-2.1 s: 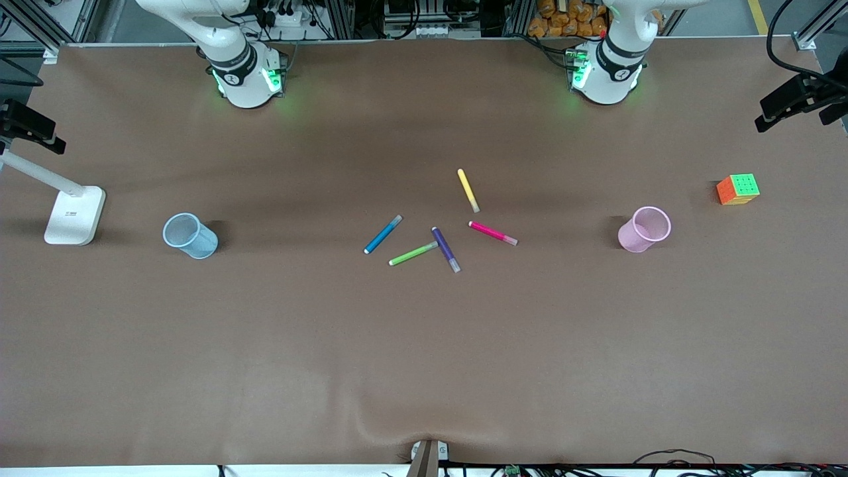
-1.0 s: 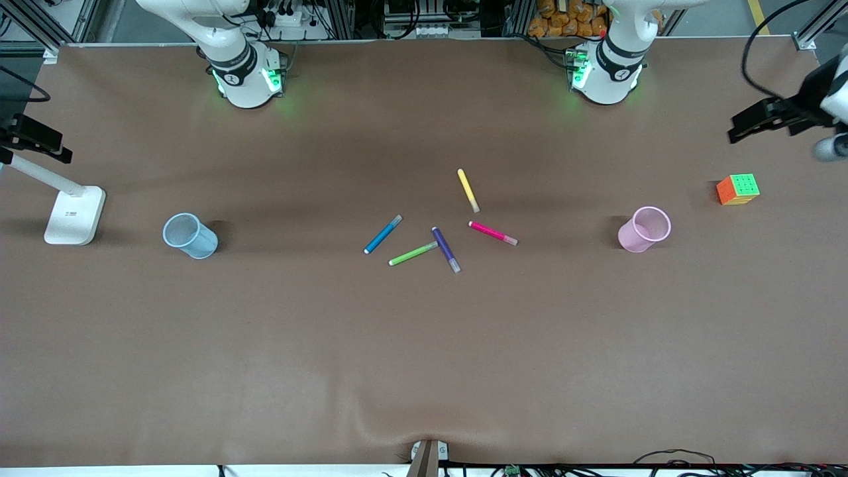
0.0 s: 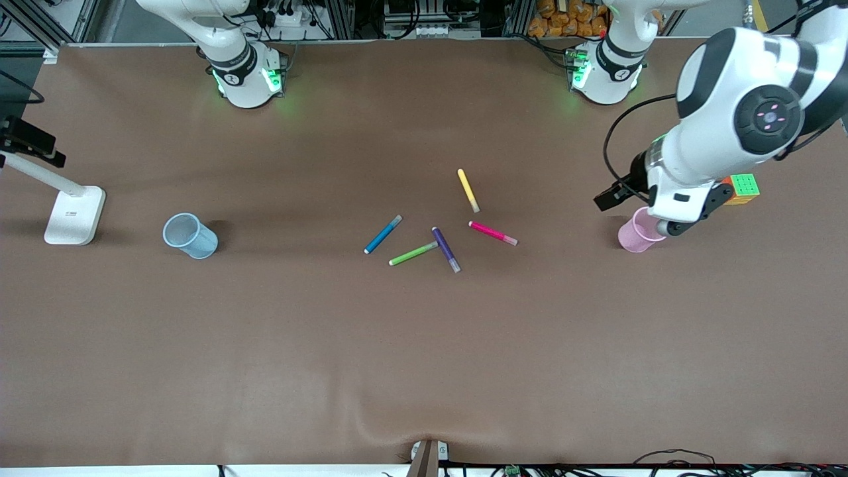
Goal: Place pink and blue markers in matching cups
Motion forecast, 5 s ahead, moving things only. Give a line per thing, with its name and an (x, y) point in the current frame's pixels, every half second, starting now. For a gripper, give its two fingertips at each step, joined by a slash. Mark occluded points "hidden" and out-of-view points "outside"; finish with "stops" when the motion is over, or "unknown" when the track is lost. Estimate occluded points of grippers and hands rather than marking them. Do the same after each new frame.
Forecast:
robot's left gripper: (604, 201)/(640, 175) (581, 215)/(612, 188) (536, 228)/(560, 198) (528, 239)/(548, 208) (519, 242)/(538, 213) (514, 243)/(531, 214) (506, 242)/(522, 212) (504, 242)/(519, 213) (502, 247)/(515, 218) (500, 244)/(508, 227) (501, 241)/(503, 234)
robot's right gripper: (6, 163)/(62, 162) (12, 173)/(68, 171) (8, 171)/(66, 169) (22, 182)/(77, 180) (58, 210)/(107, 209) (82, 195)/(129, 203) (149, 182)/(189, 200) (204, 175)/(239, 203) (270, 168)/(299, 198) (334, 165)/(357, 195) (365, 181)/(383, 210)

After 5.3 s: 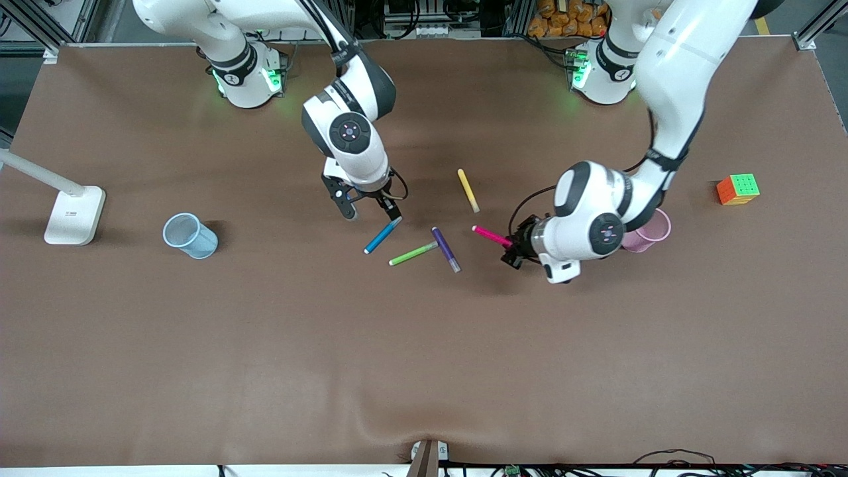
pink marker: (497, 238) (551, 222) (588, 198) (647, 186) (675, 205) (687, 221) (679, 228) (669, 230) (661, 232) (649, 232) (648, 232)
blue marker: (383, 235) (383, 235) (383, 235) (383, 235) (377, 233) (351, 229) (292, 225) (231, 222) (199, 217) (176, 214) (189, 216)
robot's left gripper: (506, 246)/(510, 239) (564, 233)/(568, 226) (600, 211)/(607, 204) (657, 201)/(665, 195) (688, 218)/(695, 213) (699, 232)/(706, 226) (686, 239)/(692, 233) (681, 238)/(686, 232) (673, 239)/(682, 230) (674, 241)/(699, 215) (702, 230)/(735, 203)
robot's right gripper: (374, 185)/(392, 213) (382, 190)/(399, 217) (383, 200)/(397, 224) (391, 210)/(401, 227) (396, 218)/(399, 223) (381, 215)/(383, 219) (319, 198)/(323, 203) (258, 183)/(263, 188) (221, 173)/(226, 177) (184, 175)/(190, 179) (193, 185)/(198, 189)

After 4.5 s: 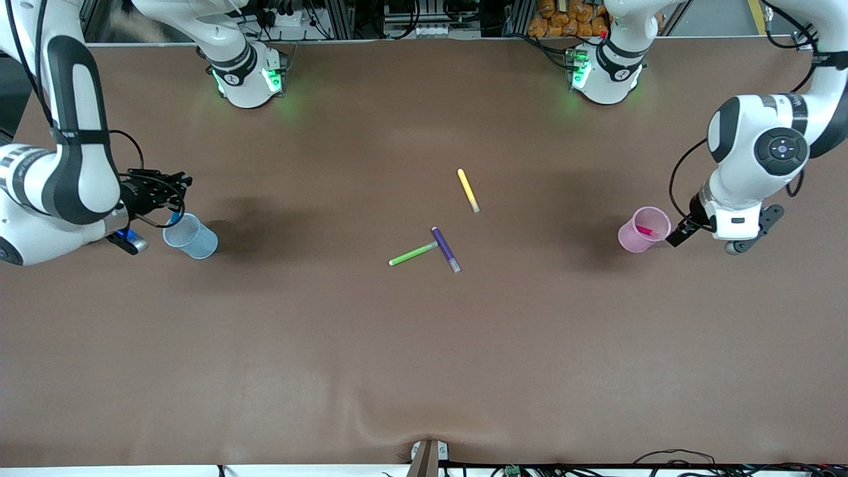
blue marker: (176, 215) (189, 216) (187, 222) (190, 227) stops
robot's left gripper: (675, 241)/(700, 215) (704, 229)/(737, 202) (732, 206)/(775, 184) (761, 182)/(814, 166) (770, 166)/(831, 157) (758, 142)/(819, 137) (720, 128)/(779, 126) (719, 133)/(777, 132) (713, 161)/(769, 160) (733, 154)/(791, 151) (735, 152)/(792, 148)
robot's right gripper: (185, 176)/(190, 179) (193, 185)/(198, 189) (187, 189)/(197, 197) (150, 188)/(182, 208) (90, 202)/(131, 222) (55, 191)/(99, 209) (14, 173)/(61, 183) (44, 157)/(91, 163) (19, 151)/(74, 152) (12, 154)/(69, 152) (12, 155)/(69, 152)

